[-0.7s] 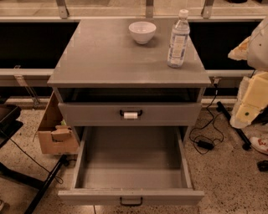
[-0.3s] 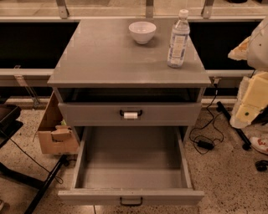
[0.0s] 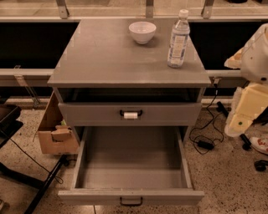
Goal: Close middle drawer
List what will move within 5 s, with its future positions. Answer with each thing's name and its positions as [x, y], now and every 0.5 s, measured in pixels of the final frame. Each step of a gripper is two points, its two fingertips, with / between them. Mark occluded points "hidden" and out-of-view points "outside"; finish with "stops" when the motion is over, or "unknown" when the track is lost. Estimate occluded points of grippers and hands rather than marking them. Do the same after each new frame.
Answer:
grey drawer with black handle: [131, 166] [131, 166] [131, 166] [131, 166] [131, 166] [131, 166] [131, 166] [131, 166] [131, 163] [132, 160] [131, 154]
robot gripper with yellow fingers: [231, 132]/[226, 64] [210, 162]/[208, 92] [193, 190]/[194, 124] [182, 210]/[183, 154] [178, 212]/[175, 181] [176, 212]/[176, 185] [175, 212]/[176, 194] [169, 212]/[172, 195] [166, 209]/[170, 192] [165, 203]/[168, 186] [164, 193]/[167, 177]

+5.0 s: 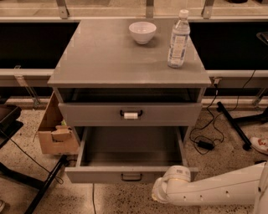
grey drawer with black handle: [131, 154] [131, 154] [131, 151] [131, 147] [131, 144] [131, 141] [131, 140] stops
robot gripper with yellow fingers: [164, 193]/[167, 177] [164, 189]/[168, 174] [165, 183]/[168, 167] [166, 175]/[168, 160] [167, 167]/[169, 153] [168, 161]/[170, 147] [168, 157]/[170, 143] [168, 157]/[169, 142] [168, 157]/[169, 140] [168, 161]/[169, 141] [170, 163]/[171, 143]

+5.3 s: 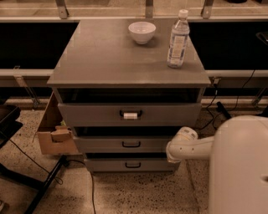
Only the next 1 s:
robot gripper with yellow fingers: [172, 161]/[173, 144] [194, 177]/[194, 157] [215, 188]/[214, 166]

